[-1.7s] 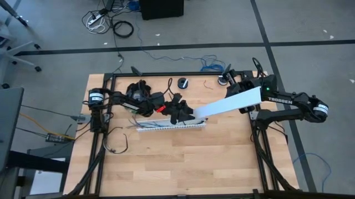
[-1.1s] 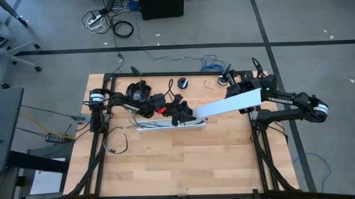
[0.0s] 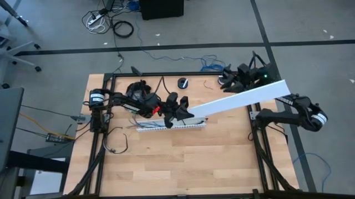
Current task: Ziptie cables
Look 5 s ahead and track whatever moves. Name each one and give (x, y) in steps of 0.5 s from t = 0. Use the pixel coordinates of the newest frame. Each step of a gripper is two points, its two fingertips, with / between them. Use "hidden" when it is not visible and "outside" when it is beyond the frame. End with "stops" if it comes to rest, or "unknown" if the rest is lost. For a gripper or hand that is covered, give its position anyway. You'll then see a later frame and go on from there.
white cable duct cover: (235, 101) (223, 112) (219, 113) (217, 112) (217, 107) (218, 101) (219, 100) (219, 99) (220, 99) (219, 99) (216, 96)
robot's left gripper: (194, 115)/(194, 115) (186, 121)/(186, 121) (178, 115)/(178, 115) (179, 119)/(179, 119) (185, 113)/(185, 113) (185, 109)/(185, 109) (185, 108)/(185, 108) stops
robot's right gripper: (224, 91)/(221, 88) (233, 63)/(232, 60) (239, 63)/(238, 60) (229, 81)/(226, 78) (222, 91)/(216, 86) (226, 90)/(216, 83) (227, 78)/(219, 74) (213, 39)/(210, 35) (217, 56)/(219, 52) (220, 83)/(220, 78) (215, 98)/(214, 93)

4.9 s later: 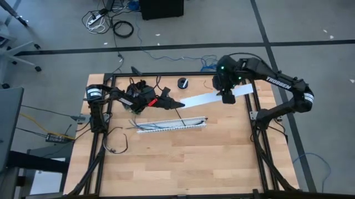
white cable duct cover: (216, 96) (216, 96) (216, 97) (217, 98) (219, 99) (219, 99) stops
robot's right gripper: (217, 95)/(216, 89) (213, 102)/(211, 93) (209, 108)/(208, 95) (208, 108)/(208, 94) (208, 109)/(207, 95) (207, 108)/(207, 96) (206, 107)/(206, 97) (206, 108)/(205, 101) stops

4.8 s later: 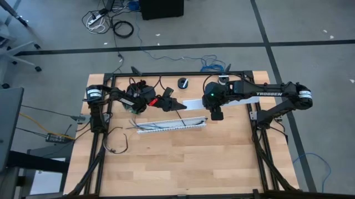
white cable duct cover: (221, 102) (221, 101) (221, 100) (221, 99) (221, 99) (224, 102) (227, 106) (230, 109) (231, 110) (230, 109) (228, 109)
robot's left gripper: (187, 108)/(187, 108) (187, 107)/(187, 107) (187, 106)/(187, 106) (187, 106)/(187, 106) (187, 106)/(187, 106) (187, 106)/(186, 107) (182, 113)/(181, 114) (177, 110)/(176, 112) (179, 118)/(178, 124) (182, 119)/(181, 126) (183, 121)/(182, 128)
robot's right gripper: (207, 108)/(206, 102) (206, 106)/(204, 98) (205, 109)/(202, 98) (204, 108)/(202, 99) (204, 108)/(202, 99) (206, 110)/(204, 102) (212, 113)/(210, 105) (216, 119)/(214, 111) (215, 119)/(213, 111) stops

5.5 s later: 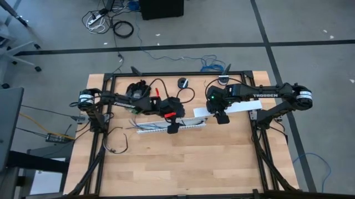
white cable duct cover: (227, 108) (229, 109) (229, 109) (229, 110) (229, 112) (230, 113) (231, 113) (232, 115) stops
robot's left gripper: (185, 115)/(184, 125) (187, 116)/(187, 127) (186, 118)/(186, 129) (181, 120)/(181, 128) (178, 121)/(178, 129) (179, 122)/(179, 130) (182, 121)/(182, 128) stops
robot's right gripper: (213, 116)/(211, 109) (214, 117)/(212, 109) (214, 117)/(212, 109) (214, 117)/(212, 109) (215, 120)/(213, 113) (217, 122)/(215, 114) (218, 121)/(216, 113) (218, 122)/(217, 115) (220, 122)/(218, 115) stops

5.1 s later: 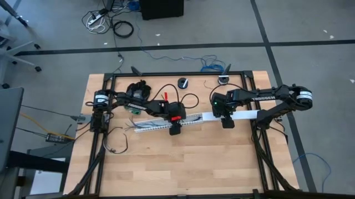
robot's left gripper: (181, 118)/(181, 126) (181, 118)/(181, 126) (182, 117)/(183, 126) (188, 116)/(188, 126) (191, 115)/(192, 125) (194, 112)/(195, 123) (198, 114)/(199, 125) (197, 117)/(198, 127) (195, 116)/(196, 124) (193, 116)/(193, 124) (188, 119)/(189, 127)

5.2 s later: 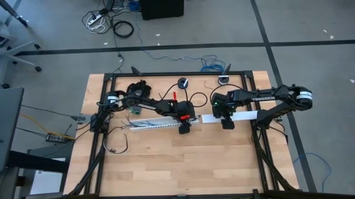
robot's left gripper: (189, 118)/(190, 126) (192, 119)/(193, 127) (194, 119)/(194, 128) (198, 116)/(199, 126) (200, 118)/(200, 128) (199, 117)/(200, 127) (199, 116)/(200, 125) stops

